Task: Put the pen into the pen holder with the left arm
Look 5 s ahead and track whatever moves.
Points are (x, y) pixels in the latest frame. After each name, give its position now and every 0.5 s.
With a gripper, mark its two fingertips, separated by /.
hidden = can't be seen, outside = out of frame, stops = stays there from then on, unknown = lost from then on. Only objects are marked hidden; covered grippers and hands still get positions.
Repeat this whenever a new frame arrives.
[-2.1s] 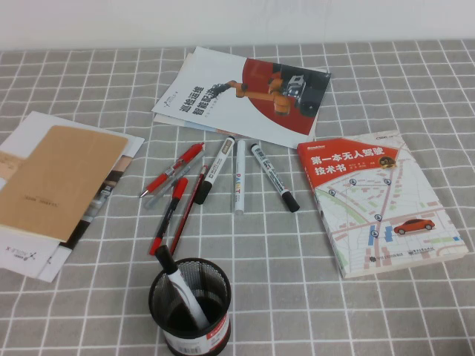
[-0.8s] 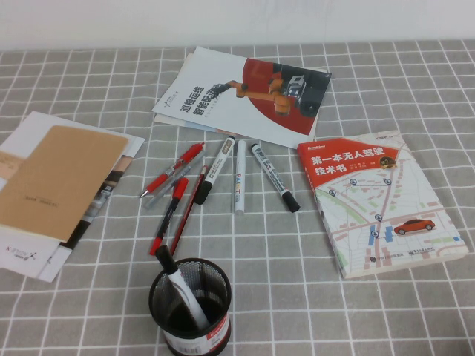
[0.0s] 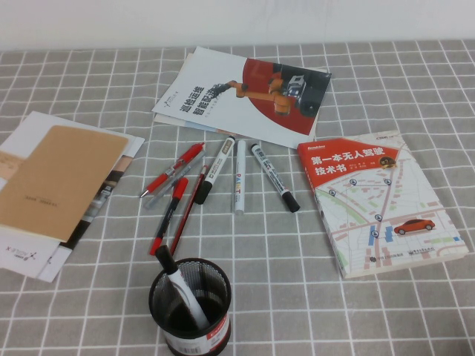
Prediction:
red retractable pen: (172, 170) (172, 170) (172, 170) (172, 170) (172, 170) (172, 170) (172, 170) (172, 170) (173, 170) (166, 114) (149, 88)
robot's left gripper: outside outside (5, 251)/(5, 251) (68, 158)/(68, 158) (168, 131)/(168, 131) (199, 157)/(199, 157) (185, 149)/(197, 158) (175, 156)/(187, 166) (183, 167)/(186, 169) (185, 147)/(188, 149) (151, 71)/(156, 73)

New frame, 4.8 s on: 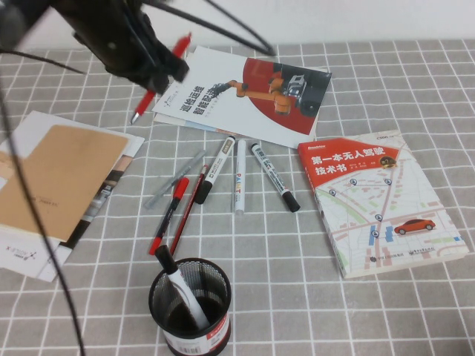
red retractable pen: (161, 78) (131, 104) (124, 135) (148, 171) (163, 196) (175, 219) (171, 237) (185, 254) (200, 262) (200, 268) (195, 278)
robot's left gripper: (171, 75)/(175, 77) (125, 94)/(131, 96) (121, 146)/(127, 148) (144, 186)/(151, 188) (157, 222)/(162, 224) (184, 231)/(190, 233) (171, 253)/(176, 256) (189, 260)/(194, 262) (210, 275)/(215, 277) (208, 274)/(217, 280) (190, 253)/(212, 265)

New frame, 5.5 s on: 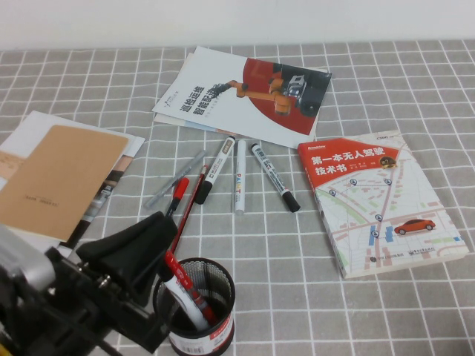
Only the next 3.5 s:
robot's left gripper: (169, 227)/(170, 228) (137, 239)/(137, 239) (138, 241)/(138, 241) (125, 232)/(125, 232) outside outside outside outside

